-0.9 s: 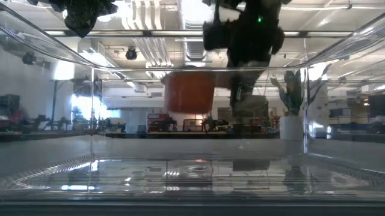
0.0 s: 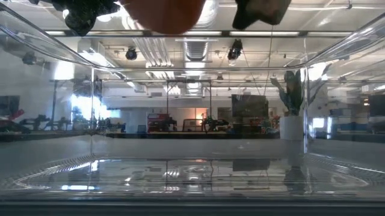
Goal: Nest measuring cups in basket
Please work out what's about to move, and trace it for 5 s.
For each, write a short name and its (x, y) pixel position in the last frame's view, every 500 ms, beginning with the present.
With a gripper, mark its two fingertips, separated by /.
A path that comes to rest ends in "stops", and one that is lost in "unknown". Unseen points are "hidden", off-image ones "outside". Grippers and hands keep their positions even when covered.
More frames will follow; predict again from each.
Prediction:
stack of colorful nested measuring cups: (176, 2) (169, 60) (171, 111) stops
robot's left gripper: (120, 7)/outside (120, 7)/outside (120, 8)/outside outside outside outside (76, 5)/(76, 5) (72, 17)/(72, 17) (75, 44)/(75, 44) outside (52, 16)/(52, 16)
robot's right gripper: outside/(235, 15) (248, 88)/(244, 98) (242, 62)/(234, 89) outside outside outside outside outside outside outside outside

